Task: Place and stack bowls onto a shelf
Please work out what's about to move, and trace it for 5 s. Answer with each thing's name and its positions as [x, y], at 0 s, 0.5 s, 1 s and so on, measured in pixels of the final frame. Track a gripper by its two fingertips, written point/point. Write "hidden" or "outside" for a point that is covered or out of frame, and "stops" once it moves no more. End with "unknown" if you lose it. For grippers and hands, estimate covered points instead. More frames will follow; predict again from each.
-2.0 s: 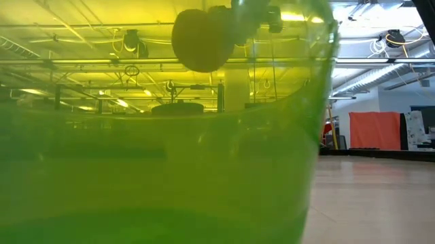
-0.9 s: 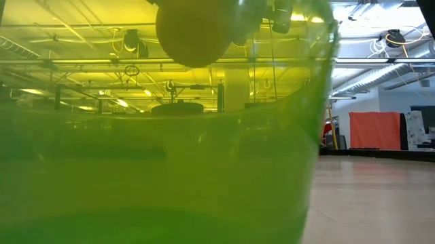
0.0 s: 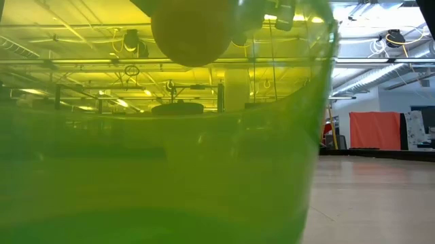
red bowl: [192, 26] [187, 25] [181, 39] [177, 51] [175, 70] [177, 94] [177, 106] stops
robot's left gripper: [155, 20]/[151, 18] [149, 19]/[147, 18] [150, 26]/[149, 26] [154, 42]/[153, 42] [165, 61]/[164, 61] [168, 92]/[168, 92] [169, 97]/[168, 96] [158, 52]/[157, 50] [127, 24]/[129, 21] outside outside
robot's right gripper: [226, 30]/[226, 30] [221, 26]/[218, 26] [221, 34]/[212, 32] [235, 10]/[229, 8] outside outside outside outside outside outside outside

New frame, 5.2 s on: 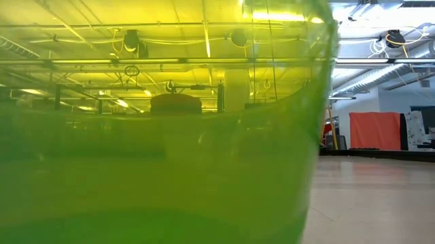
dark bowl: hidden hidden hidden hidden hidden [21, 45] [83, 47] [146, 50] [163, 70] [167, 90] [170, 92]
robot's left gripper: outside outside outside outside outside [21, 20]/[21, 19] [113, 11]/[113, 11] [159, 34]/[159, 34] [171, 69]/[171, 69] [167, 87]/[167, 87] [171, 95]/[171, 95]

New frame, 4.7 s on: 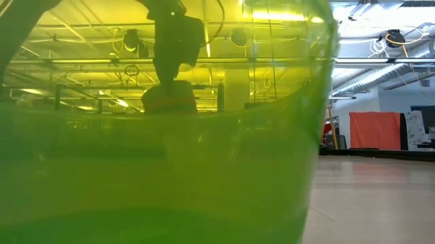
dark bowl: [168, 96] [171, 89] [179, 66] [169, 82] [170, 86] [175, 88] [173, 91] [174, 90] [174, 90] [175, 90] [172, 94]
robot's left gripper: [168, 94]/[168, 94] [177, 83]/[177, 82] [185, 54]/[185, 53] [173, 75]/[174, 74] [179, 85]/[180, 84] [181, 84]/[181, 84] [182, 84]/[182, 83] [183, 79]/[184, 78] [180, 82]/[181, 81] stops

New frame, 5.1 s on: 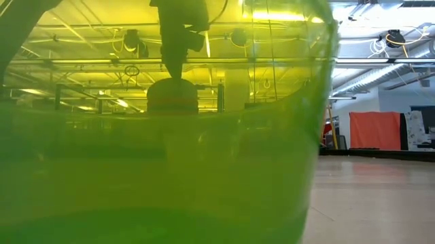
red bowl: [173, 108] [173, 108] [173, 108] [173, 108] [173, 108] [177, 108] [187, 108] stops
dark bowl: [172, 95] [172, 97] [172, 100] [173, 102] [173, 102] [177, 103] [187, 103] stops
dark bowl: [173, 115] [173, 115] [173, 115] [173, 115] [173, 115] [177, 115] [187, 115] stops
robot's left gripper: [178, 83]/[179, 82] [178, 80]/[179, 79] [180, 64]/[181, 62] [158, 71]/[158, 71] [145, 86]/[145, 86] [147, 108]/[147, 108] [152, 106]/[152, 106] [135, 59]/[135, 59] [123, 28]/[123, 28] [114, 16]/[115, 15] [114, 15]/[115, 15]
robot's right gripper: outside outside outside outside outside outside outside outside [257, 20]/[254, 23] [253, 46]/[248, 49] [252, 103]/[243, 103]

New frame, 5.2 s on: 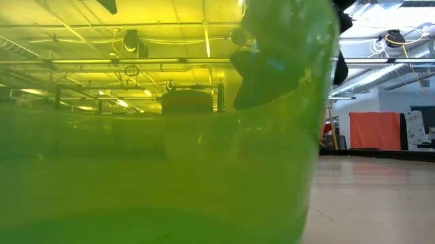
translucent plastic bowl: [203, 153] [203, 153] [206, 145] [204, 137] [203, 134] [203, 131] [202, 128] [201, 100] [203, 82] [203, 78] [204, 77]
robot's left gripper: [114, 15]/[115, 15] [114, 15]/[115, 15] [114, 15]/[115, 15] [115, 14]/[115, 13] [119, 13]/[119, 12] [117, 11]/[118, 5] [133, 36]/[127, 30] [169, 44]/[161, 43] [172, 42]/[162, 44] [165, 44]/[153, 47] [169, 71]/[157, 74]
robot's right gripper: [240, 107]/[232, 106] [241, 142]/[231, 137] [220, 144]/[219, 143] [215, 138]/[215, 138] [204, 127]/[204, 127] [204, 127]/[204, 127] [205, 127]/[205, 127] [209, 93]/[209, 93] [213, 70]/[213, 70] [216, 65]/[216, 65] [219, 68]/[219, 68]

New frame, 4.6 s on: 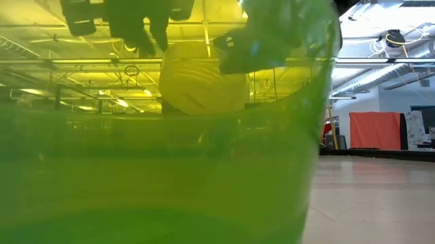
translucent plastic bowl: [203, 78] [205, 77] [203, 68] [205, 58] [205, 52] [207, 48] [211, 49] [211, 59] [212, 70] stops
robot's left gripper: [164, 49]/[153, 52] [172, 66]/[161, 69] [171, 56]/[159, 60] [159, 36]/[150, 38] [167, 40]/[160, 41] [169, 35]/[161, 36] [148, 48]/[147, 48] [159, 60]/[155, 58] [160, 53]/[149, 51] [171, 53]/[160, 53] [171, 56]/[160, 57]
robot's right gripper: [216, 65]/[216, 65] [218, 65]/[218, 65] [221, 50]/[221, 50] [236, 29]/[236, 29] [233, 31]/[233, 31] [239, 24]/[239, 24] [249, 23]/[249, 23] [225, 55]/[225, 55] [228, 62]/[228, 62] [233, 56]/[233, 56] [233, 55]/[233, 55]

